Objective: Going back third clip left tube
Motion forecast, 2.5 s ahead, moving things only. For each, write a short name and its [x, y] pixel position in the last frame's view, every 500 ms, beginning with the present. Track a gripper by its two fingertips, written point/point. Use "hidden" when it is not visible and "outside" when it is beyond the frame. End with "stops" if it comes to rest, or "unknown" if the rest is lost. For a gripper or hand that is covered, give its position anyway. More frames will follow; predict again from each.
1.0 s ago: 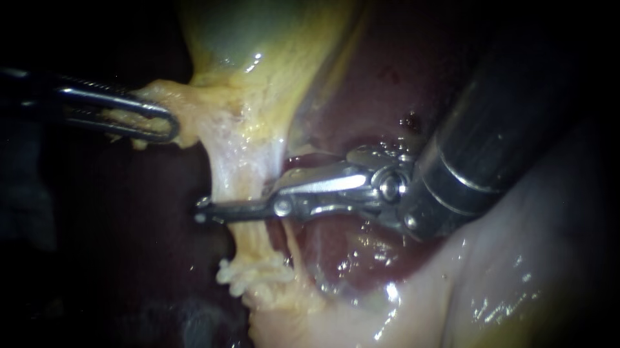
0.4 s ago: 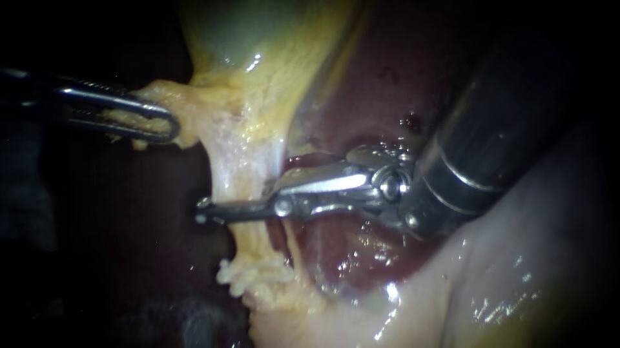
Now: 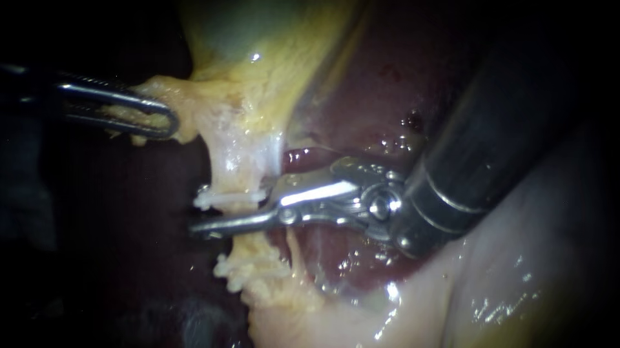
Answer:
white surgical clip: [231, 198] [246, 181] [238, 174] [238, 174] [238, 174] [264, 188]
white surgical clip: [248, 261] [255, 246] [248, 241] [248, 241] [248, 241] [261, 254]
white surgical clip: [259, 274] [263, 263] [258, 257] [258, 257] [258, 257] [268, 271]
gallbladder with ducts: [254, 98] [256, 94] [253, 91] [253, 91] [253, 91] [276, 102]
left gripper: [178, 121]/[174, 130] [179, 122]/[175, 131] [177, 113]/[173, 124] [177, 113]/[173, 124] [179, 113]/[175, 124] [222, 124]/[217, 134]
right gripper: [201, 190]/[190, 231] [222, 172]/[210, 222] [268, 191]/[265, 247] [329, 178]/[336, 242] [365, 161]/[367, 227] [368, 164]/[373, 232]

